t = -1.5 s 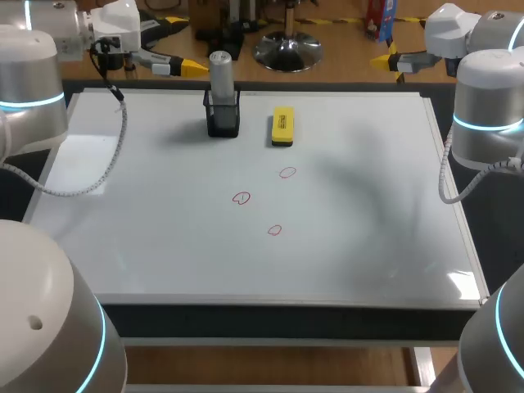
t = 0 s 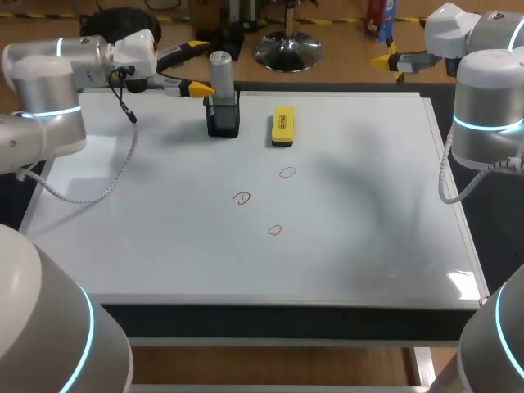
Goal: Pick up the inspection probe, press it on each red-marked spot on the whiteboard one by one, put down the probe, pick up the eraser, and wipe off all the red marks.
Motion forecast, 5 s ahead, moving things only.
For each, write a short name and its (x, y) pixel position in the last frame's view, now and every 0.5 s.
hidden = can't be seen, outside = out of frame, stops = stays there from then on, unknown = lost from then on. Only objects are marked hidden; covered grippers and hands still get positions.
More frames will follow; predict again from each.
silver cylindrical inspection probe: (223, 90) (223, 90) (223, 90) (223, 90) (223, 89) (223, 88) (225, 83) (221, 70) (218, 58) (215, 47) (196, 55)
robot's left gripper: (212, 65) (217, 65) (225, 64) (230, 66) (232, 69) (232, 72) (236, 66) (232, 54) (231, 39) (226, 28) (209, 36)

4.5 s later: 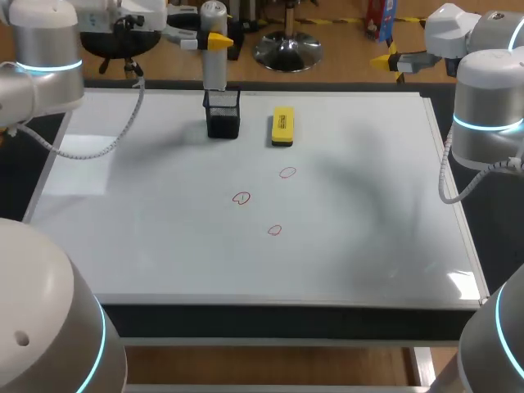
silver cylindrical inspection probe: (215, 47) (196, 55) (169, 79) (142, 102) (110, 111) (92, 112) (86, 112) (83, 113) stops
robot's left gripper: (226, 28) (209, 36) (186, 58) (155, 83) (118, 90) (98, 89) (91, 95) (87, 93) stops
robot's right gripper: (396, 43) (396, 43) (396, 43) (396, 43) (396, 43) (396, 43) (396, 43) (396, 43) (396, 43) (377, 59) (374, 63)

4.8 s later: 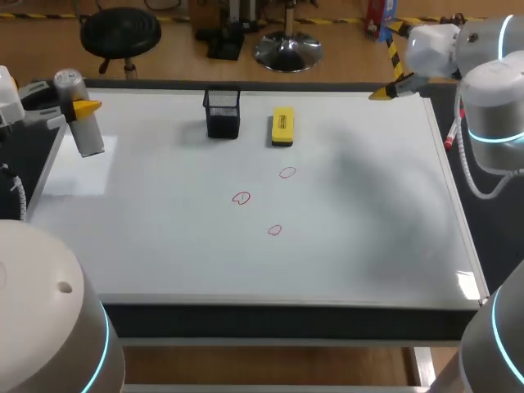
robot's right gripper: (378, 64) (363, 66) (351, 68) (342, 72) (322, 69) (321, 67) (312, 80) (302, 97) (290, 114) (285, 124) (277, 123)

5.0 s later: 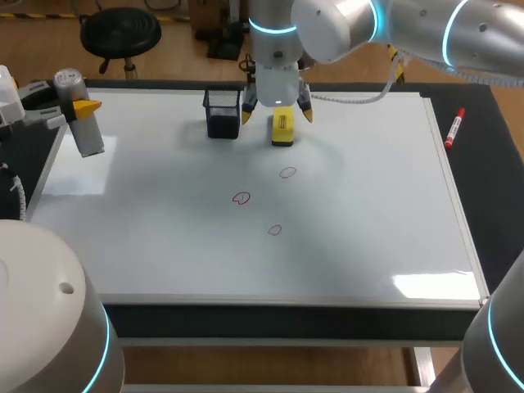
yellow whiteboard eraser: (282, 126) (282, 126) (282, 126) (282, 126) (285, 121) (299, 109) (339, 95) (376, 98) (396, 105) (405, 109) (406, 109)
robot's right gripper: (277, 123) (279, 120) (285, 120) (285, 122) (286, 122) (299, 104) (342, 92) (382, 95) (407, 103) stops

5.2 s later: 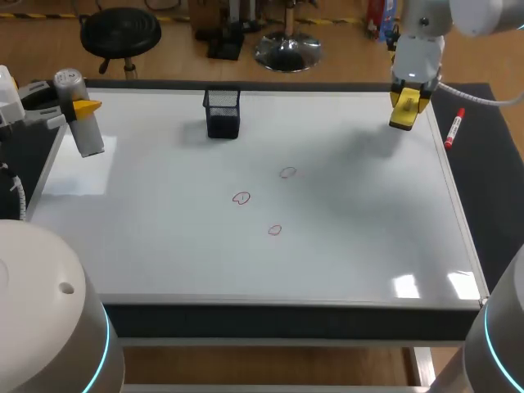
silver cylindrical inspection probe: (79, 113) (102, 109) (146, 105) (182, 106) (204, 116) (220, 131) (234, 147) (239, 160) (237, 165) stops
robot's left gripper: (86, 91) (109, 88) (156, 83) (193, 83) (213, 95) (229, 108) (242, 124) (247, 136) (245, 143) stops

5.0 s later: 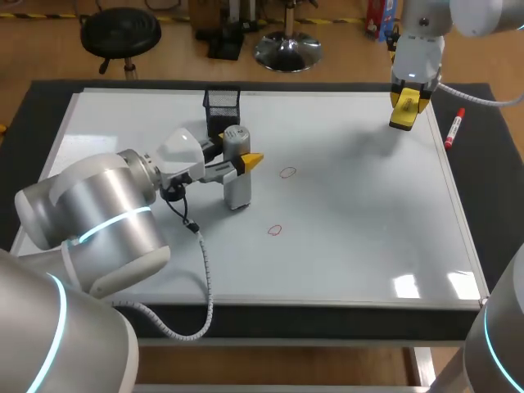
silver cylindrical inspection probe: (237, 168) (237, 168) (237, 169) (237, 170) (236, 171) (230, 181) (217, 195) (200, 204) (184, 202) (181, 202) (178, 201)
robot's left gripper: (246, 146) (246, 146) (246, 148) (246, 149) (246, 150) (242, 158) (224, 172) (208, 181) (192, 178) (188, 178) (186, 178)

